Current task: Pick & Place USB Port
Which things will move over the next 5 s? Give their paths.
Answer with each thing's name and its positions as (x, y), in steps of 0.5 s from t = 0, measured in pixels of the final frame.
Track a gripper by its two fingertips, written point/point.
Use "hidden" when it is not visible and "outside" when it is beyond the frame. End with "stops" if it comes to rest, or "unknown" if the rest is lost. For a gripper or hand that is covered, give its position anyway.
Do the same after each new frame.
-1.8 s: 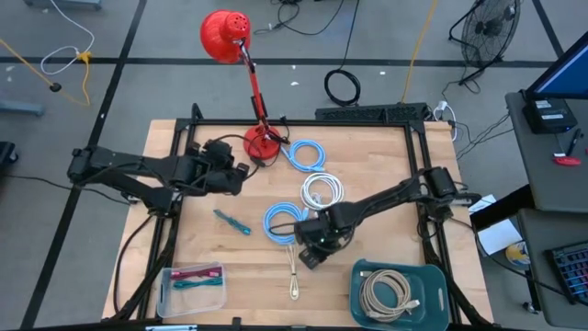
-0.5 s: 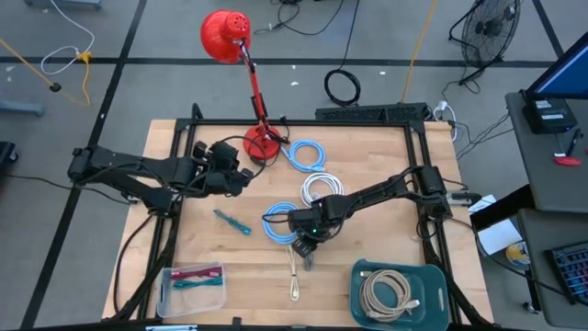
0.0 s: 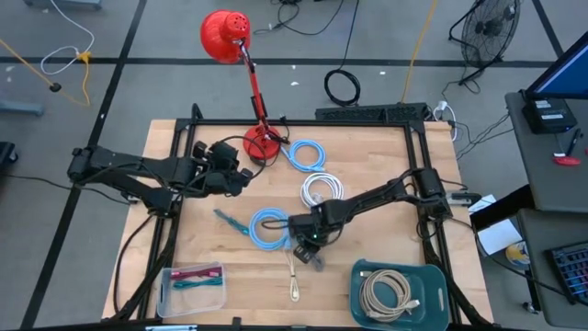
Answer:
grey bundled cable: (311, 253) (306, 227) (302, 200) (307, 193) (317, 199) (320, 200) (311, 195) (309, 194) (308, 195) (308, 196) (289, 191)
robot's left gripper: (236, 149)/(239, 150) (227, 140)/(229, 142) (229, 148)/(229, 148) (285, 187)/(285, 187) (286, 182)/(286, 184) (291, 182)/(292, 199) (311, 185)/(312, 204) (311, 186)/(312, 202) (311, 187)/(312, 199) (312, 193)/(312, 194) (294, 189)/(294, 190)
robot's right gripper: (314, 247)/(314, 247) (315, 231)/(315, 231) (314, 195)/(314, 195) (316, 191)/(316, 191) (334, 200)/(334, 200) (320, 197)/(320, 197) (312, 194)/(312, 194) (312, 194)/(312, 194) (309, 195)/(309, 195) (309, 199)/(309, 195) (325, 214)/(325, 200)

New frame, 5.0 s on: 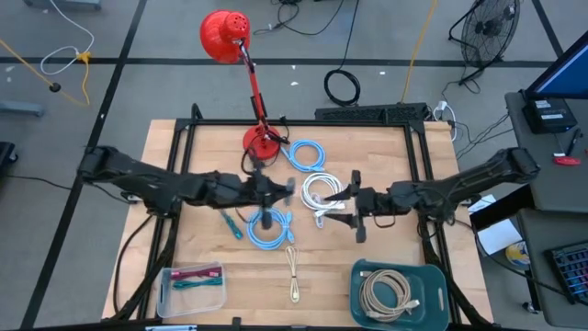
grey bundled cable: (289, 191) (235, 244) hidden hidden hidden hidden hidden (198, 299) stops
robot's left gripper: (294, 189)/(294, 190) (248, 236)/(248, 237) (204, 273)/(204, 273) (195, 286)/(195, 287) (199, 295)/(199, 296) (196, 298)/(196, 299) (199, 301)/(199, 302) (196, 292)/(198, 299) (194, 262)/(197, 269) (209, 242)/(213, 248) (230, 199)/(235, 205)
robot's right gripper: (325, 214)/(325, 200) (331, 206)/(332, 192) (330, 200)/(332, 187) stops

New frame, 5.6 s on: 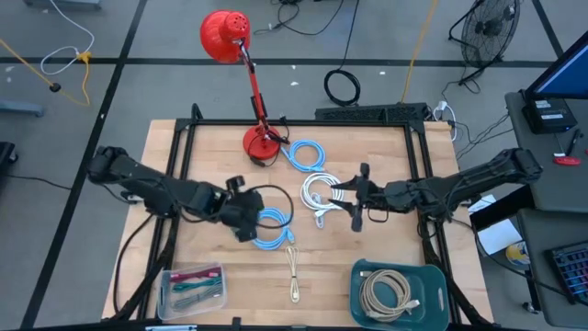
white coiled cable: (322, 191) (322, 191) (322, 191) (324, 198) (322, 200) (322, 199) (323, 199) (331, 193) (350, 195) (378, 216) (385, 233)
robot's left gripper: (259, 204)/(261, 211) (282, 192)/(284, 199) (287, 193)/(289, 201) (287, 200)/(288, 207) stops
robot's right gripper: (329, 198)/(331, 187) (333, 193)/(336, 184) (334, 204)/(333, 195) (330, 214)/(329, 205) (328, 211)/(327, 201) (326, 216)/(325, 207) (325, 222)/(324, 212) (327, 208)/(327, 205) (351, 204)/(351, 200) (380, 235)/(381, 232) (388, 251)/(388, 247)

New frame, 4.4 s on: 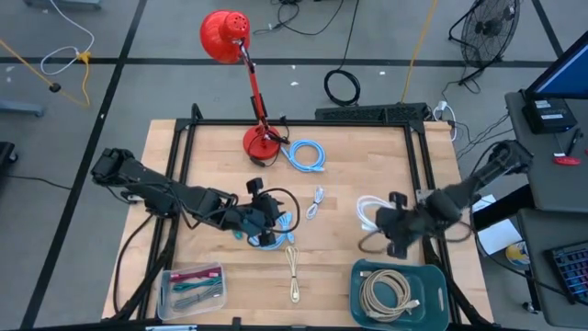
white coiled cable: (377, 214) (384, 230) (392, 262) (387, 276) (380, 287) (378, 291) stops
robot's left gripper: (285, 203)/(286, 211) (285, 203)/(287, 211) (284, 204)/(286, 212) (284, 204)/(286, 212) (283, 204)/(285, 212) (283, 204)/(285, 212) (284, 204)/(285, 212) (285, 204)/(287, 212) (283, 215)/(284, 223) (279, 226)/(280, 234) (275, 233)/(277, 241)
robot's right gripper: (379, 231)/(379, 228) (388, 249)/(388, 246) (396, 281)/(396, 278) (391, 295)/(391, 292) (384, 306)/(384, 302) (386, 308)/(386, 300) (383, 309)/(382, 295) (354, 279)/(352, 266) (332, 222)/(332, 209) (316, 191)/(317, 180) (321, 194)/(321, 184)

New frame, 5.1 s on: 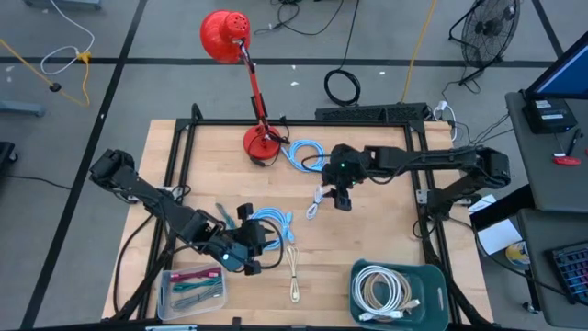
robot's left gripper: (275, 232)/(277, 240) (274, 231)/(275, 239) (273, 231)/(274, 239) (270, 233)/(272, 241) (243, 204)/(249, 208) (222, 212)/(229, 213) (228, 221)/(235, 222) (224, 214)/(227, 220) (222, 210)/(219, 217) (232, 221)/(229, 228) (232, 221)/(230, 227)
robot's right gripper: (322, 196)/(322, 186) (322, 211)/(320, 202) (325, 220)/(322, 210) (319, 221)/(316, 211) (316, 229)/(314, 219) (315, 231)/(313, 221) (319, 240)/(316, 230) (318, 240)/(315, 231) stops

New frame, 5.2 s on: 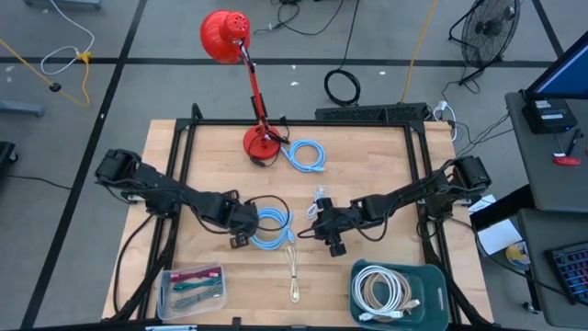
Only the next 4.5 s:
teal bundled cable: hidden hidden (236, 221) (238, 223) (241, 225) hidden hidden (219, 218) (213, 249) (208, 280)
robot's left gripper: (241, 218)/(242, 225) (245, 201)/(246, 207) (229, 206)/(227, 213) (233, 208)/(228, 225) (235, 215)/(232, 226) (236, 221)/(236, 225) (223, 214)/(223, 214) (209, 220)/(210, 220) (194, 268)/(195, 269) (199, 301)/(200, 301)
robot's right gripper: (314, 237)/(312, 228) (310, 231)/(307, 221) (312, 227)/(310, 217) (312, 226)/(311, 219) (312, 225)/(311, 220) (312, 225)/(311, 220) (312, 225)/(311, 220) (311, 225)/(310, 220) stops

